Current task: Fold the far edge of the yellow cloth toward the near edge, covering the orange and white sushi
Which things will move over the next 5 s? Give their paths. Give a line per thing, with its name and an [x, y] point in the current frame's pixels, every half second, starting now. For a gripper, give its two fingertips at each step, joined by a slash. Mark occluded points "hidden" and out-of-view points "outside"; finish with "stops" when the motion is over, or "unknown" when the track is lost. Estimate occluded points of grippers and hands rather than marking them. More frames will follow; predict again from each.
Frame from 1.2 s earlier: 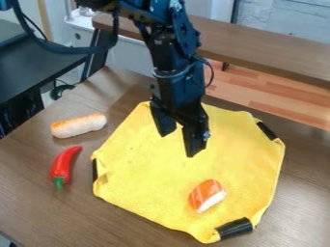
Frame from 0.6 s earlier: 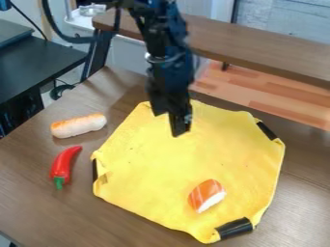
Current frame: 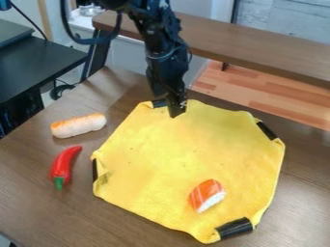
yellow cloth with black taped corners: [189, 165] [189, 165] [189, 165] [189, 165] [189, 165] [189, 165] [189, 165] [188, 165] [191, 170] [194, 177] [198, 184]
black robot gripper: [158, 95]/[176, 115] [159, 90]/[178, 108] [155, 83]/[175, 99] [153, 84]/[171, 100] [151, 90]/[168, 108] [152, 94]/[167, 112] [157, 104]/[167, 111] [158, 109]/[165, 110] [177, 116]/[183, 117] [191, 133]/[198, 135] [201, 170]/[208, 174]

